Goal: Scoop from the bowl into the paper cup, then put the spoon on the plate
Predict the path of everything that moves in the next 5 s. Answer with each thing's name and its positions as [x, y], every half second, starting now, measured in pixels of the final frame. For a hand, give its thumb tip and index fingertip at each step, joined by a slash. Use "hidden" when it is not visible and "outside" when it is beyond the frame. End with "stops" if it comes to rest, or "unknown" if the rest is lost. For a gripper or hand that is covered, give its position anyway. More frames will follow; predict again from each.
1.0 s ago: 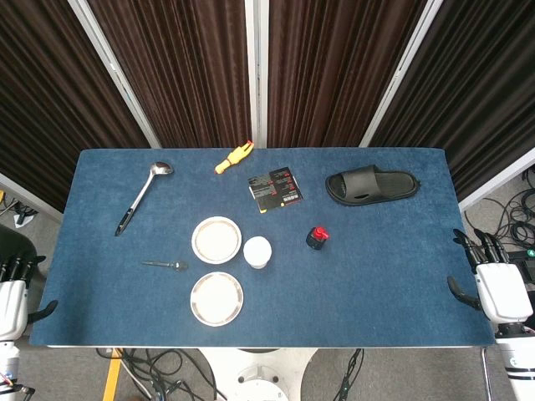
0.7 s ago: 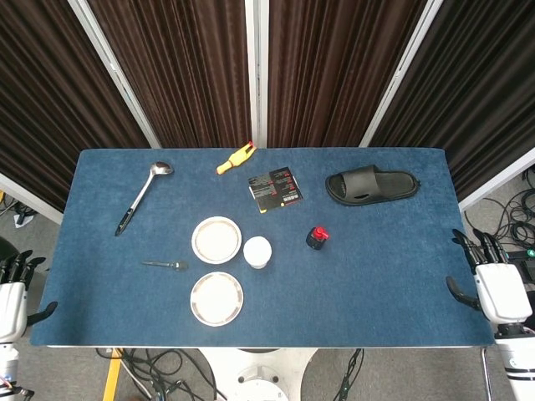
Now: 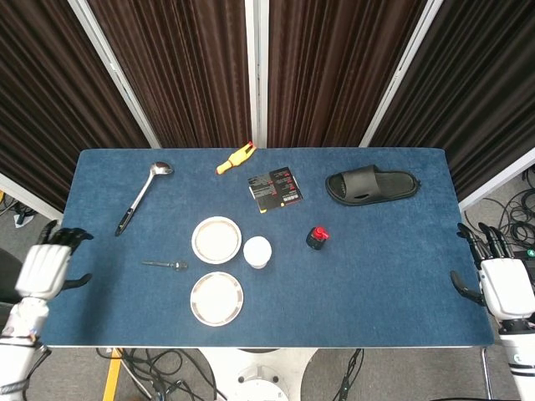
clear plastic spoon: [167, 265] [167, 265] [167, 265] [167, 265] [167, 265] [164, 262] [171, 235] [190, 227] [199, 232] [202, 236] [201, 237]
left robot hand: [90, 275]/[93, 237] [145, 265]/[149, 249] [154, 268]/[156, 261] [155, 268]/[156, 262] [155, 268]/[156, 261] [152, 265]/[154, 259] [159, 238]/[162, 231] [183, 227]/[188, 223] [193, 231]/[198, 228] [194, 234]/[199, 231] [188, 240]/[192, 232]

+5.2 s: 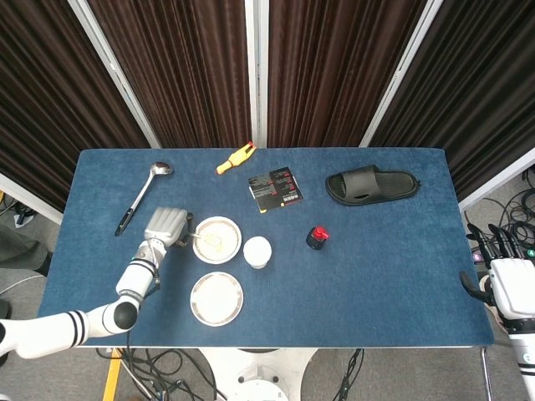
clear plastic spoon: [201, 237] [205, 233] [222, 229] [239, 234] [244, 238] [244, 238] [244, 238] [238, 237] [216, 255] [206, 286] [207, 292]
left robot hand: [185, 242]/[189, 232] [190, 239]/[194, 228] [205, 234]/[212, 224] [226, 233]/[233, 228] [236, 234]/[244, 227] [239, 233]/[249, 228] [241, 233]/[251, 230] [229, 234]/[237, 229] [200, 256]/[208, 246] [195, 288]/[205, 279] [193, 295]/[210, 267]
right robot hand: [461, 272]/[468, 224] [464, 271]/[470, 223] [468, 269]/[477, 220] [474, 268]/[484, 219] [475, 271]/[485, 222] [474, 272]/[484, 223] [475, 273]/[485, 223] [474, 273]/[484, 223] [468, 272]/[477, 222] [464, 272]/[471, 222] [464, 271]/[471, 222]

